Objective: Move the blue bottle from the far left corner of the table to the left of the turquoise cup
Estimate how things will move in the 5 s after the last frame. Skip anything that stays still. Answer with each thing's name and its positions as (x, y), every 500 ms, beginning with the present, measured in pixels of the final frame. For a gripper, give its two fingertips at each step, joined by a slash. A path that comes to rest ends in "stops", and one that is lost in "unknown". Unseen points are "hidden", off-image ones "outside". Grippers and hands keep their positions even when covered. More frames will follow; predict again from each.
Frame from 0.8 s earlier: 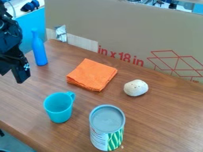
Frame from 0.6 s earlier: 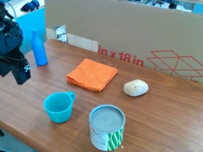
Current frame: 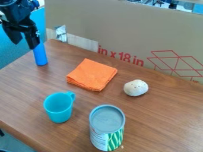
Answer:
blue bottle: (39, 50) (39, 50) (39, 50) (38, 49) (39, 46) (37, 44) (13, 59) (3, 79) (5, 83) (7, 83) (8, 82)
black robot gripper: (17, 43)/(33, 48) (15, 37)/(31, 42) (18, 38)/(33, 42) (23, 40)/(35, 43) (27, 38)/(36, 40) (26, 36)/(33, 38) (6, 49)/(10, 51) (0, 67)/(0, 69) (0, 73)/(0, 75) (0, 75)/(2, 79) (0, 64)/(3, 69)

